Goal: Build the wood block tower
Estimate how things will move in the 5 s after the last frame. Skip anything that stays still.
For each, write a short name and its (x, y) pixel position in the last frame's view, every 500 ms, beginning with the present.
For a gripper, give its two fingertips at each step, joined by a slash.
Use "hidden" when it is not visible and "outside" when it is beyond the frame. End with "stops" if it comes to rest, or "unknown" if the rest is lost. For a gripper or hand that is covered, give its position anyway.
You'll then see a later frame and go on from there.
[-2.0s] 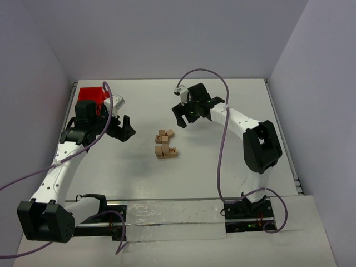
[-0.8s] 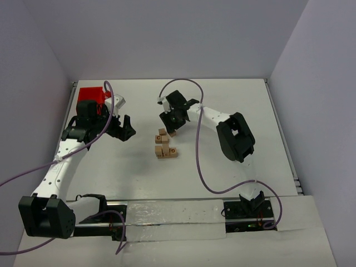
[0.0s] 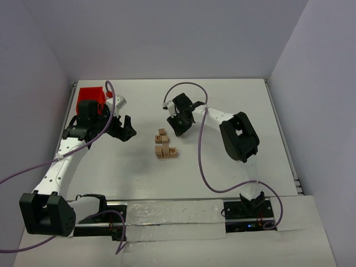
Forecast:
wooden cube block: hidden (187, 130) (184, 134) (179, 141) (175, 145) hidden hidden hidden hidden hidden (172, 149)
robot's left gripper: (122, 124)/(136, 132) (128, 126)/(139, 137) (130, 128)/(140, 139) (130, 128)/(140, 138) (130, 128)/(140, 138) (130, 127)/(140, 137) (129, 124)/(139, 134) stops
robot's right gripper: (177, 135)/(181, 131) (186, 133)/(189, 128) (183, 141)/(183, 135) (178, 146)/(178, 140) (175, 150)/(175, 144) (176, 152)/(175, 146) (174, 153)/(174, 146) (174, 154)/(174, 148) (173, 154)/(173, 147) (173, 156)/(172, 146) (174, 159)/(173, 142)

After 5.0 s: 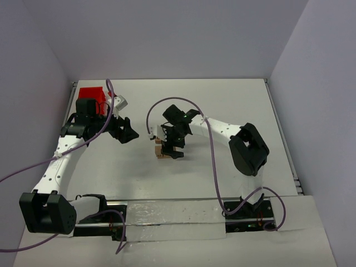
wooden block with letter C: (159, 139) (159, 139) (159, 139) (159, 139) (159, 139) (159, 139) (159, 139) (160, 138) (160, 137) (160, 134) (152, 126)
robot's left gripper: (128, 124)/(139, 134) (128, 124)/(137, 134) (132, 133)/(135, 138) (138, 135)/(141, 142) (149, 133)/(150, 142) (156, 131)/(156, 140) (157, 135)/(156, 144) (158, 135)/(157, 144) (159, 136)/(159, 140) (159, 133)/(160, 137) (151, 125)/(151, 129)
robot's right gripper: (174, 158)/(173, 142) (177, 146)/(177, 126) (197, 139)/(205, 124) (199, 141)/(209, 128) (200, 140)/(210, 127) (203, 139)/(213, 127) (204, 139)/(214, 127) (204, 139)/(214, 127) (204, 139)/(214, 128) (205, 139)/(215, 128) (208, 138)/(219, 125)

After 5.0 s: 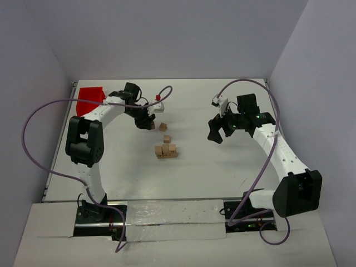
wooden block with letter C: (152, 126) (150, 131) (149, 137) (152, 140) (154, 140) (156, 142) (157, 146) stops
robot's left gripper: (151, 125)/(151, 129) (141, 118)/(142, 123) (140, 131)/(142, 137) (151, 139)/(152, 144) (151, 139)/(153, 144) (156, 141)/(157, 147) (156, 146)/(156, 151) (157, 148)/(157, 154) (158, 145)/(158, 150) stops
robot's right gripper: (208, 138)/(219, 125) (210, 135)/(222, 123) (212, 135)/(225, 122) (212, 133)/(225, 121) (212, 121)/(226, 109) stops

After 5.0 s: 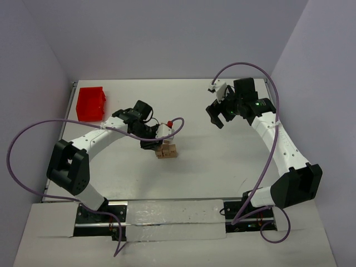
wooden cube block: (167, 139) (167, 139) (167, 139) (167, 139) (167, 139) (167, 139) (167, 139) (167, 139) (167, 139) (167, 139) (174, 136)
robot's left gripper: (158, 144)/(157, 150) (158, 145)/(157, 150) (158, 143)/(157, 152) (158, 135)/(155, 153) (129, 113)/(137, 129) (110, 112)/(124, 118) (100, 120)/(116, 125) (99, 126)/(115, 131) (98, 128)/(114, 132) stops
robot's right gripper: (212, 121)/(224, 107) (211, 121)/(224, 107) (211, 121)/(224, 106) (209, 119)/(221, 105) (185, 124)/(197, 110) (171, 123)/(184, 119) (166, 130)/(177, 128) (165, 135)/(177, 133) (162, 134)/(174, 132) (164, 137)/(173, 136) (171, 134)/(177, 133)

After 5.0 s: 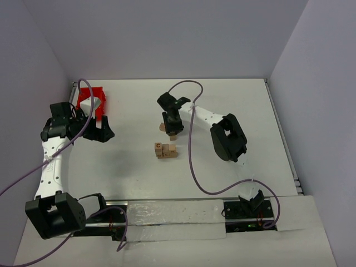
wooden cube block: (173, 136) (186, 134) (194, 135) (195, 138) (195, 138) (195, 138) (195, 139) (196, 135) (190, 132) (177, 133) (170, 140)
robot's left gripper: (98, 129)/(114, 134) (104, 125)/(116, 131) (117, 126)/(128, 134) (117, 123)/(129, 130) (117, 121)/(129, 127) (117, 120)/(129, 127) (117, 120)/(129, 126) (118, 120)/(130, 126) (122, 121)/(132, 127) stops
robot's right gripper: (170, 135)/(176, 134) (188, 127)/(194, 124) (191, 138)/(195, 134) (192, 139)/(195, 133) (191, 144)/(197, 132) (194, 144)/(200, 134) (196, 144)/(199, 138) (198, 139)/(200, 134) (197, 134)/(196, 127) (181, 136)/(178, 130) (173, 144)/(170, 138)

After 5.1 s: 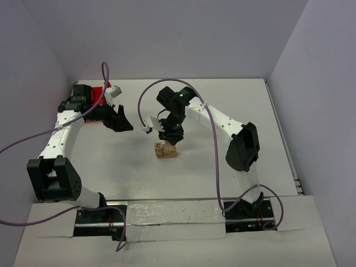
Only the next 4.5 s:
robot's right gripper: (173, 145)/(170, 139) (172, 147)/(170, 141) (172, 149)/(170, 143) (170, 149)/(168, 144) (170, 148)/(168, 143) (169, 149)/(167, 143) (168, 149)/(166, 143) (168, 149)/(166, 143) (169, 150)/(166, 141) (176, 152)/(172, 140)

